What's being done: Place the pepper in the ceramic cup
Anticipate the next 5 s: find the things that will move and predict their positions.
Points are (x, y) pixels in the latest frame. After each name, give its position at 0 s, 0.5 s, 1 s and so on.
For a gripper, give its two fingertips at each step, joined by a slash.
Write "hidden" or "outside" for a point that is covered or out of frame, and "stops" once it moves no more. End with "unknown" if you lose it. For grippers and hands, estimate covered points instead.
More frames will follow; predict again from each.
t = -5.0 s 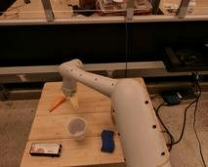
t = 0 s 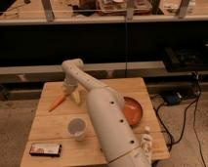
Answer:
orange pepper: (58, 103) (58, 103) (58, 102) (58, 102) (58, 102) (58, 102) (61, 101) (66, 101) (71, 100) (76, 99) (81, 98)
robot's right gripper: (75, 102)/(62, 88) (75, 102)/(61, 88) (71, 100)/(56, 87) (65, 100)/(57, 92) (62, 100)/(56, 95) (62, 99)/(56, 94) (68, 96)/(62, 91) (76, 91)/(71, 84) (85, 83)/(79, 76) (88, 88)/(81, 81) (89, 94)/(81, 87)

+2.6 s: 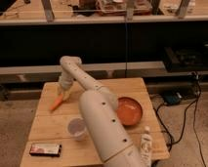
orange pepper: (58, 102) (62, 101) (67, 101) (72, 100) (77, 99) (81, 99) (81, 100) (81, 102) (80, 104) (80, 105) (80, 107)
robot's right gripper: (63, 99)/(57, 94) (69, 96)/(63, 90) (79, 88)/(73, 82) (86, 83)/(80, 76) (89, 89)/(82, 83) (89, 94)/(82, 88) (82, 96)/(81, 95) (80, 102)/(79, 101) (80, 106)/(78, 105) (80, 108)/(78, 107) (80, 109)/(78, 108)

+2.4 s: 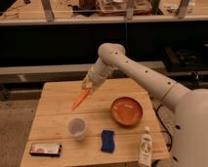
orange pepper: (81, 98) (81, 100) (81, 102) (80, 103) (80, 105) (80, 107) (80, 108) (80, 110) (79, 112) (79, 113) (79, 115)
robot's right gripper: (89, 94)/(81, 87) (82, 94)/(81, 94) (80, 101)/(79, 100) (80, 105)/(79, 104) (80, 107)/(78, 106) (80, 109)/(79, 108) stops

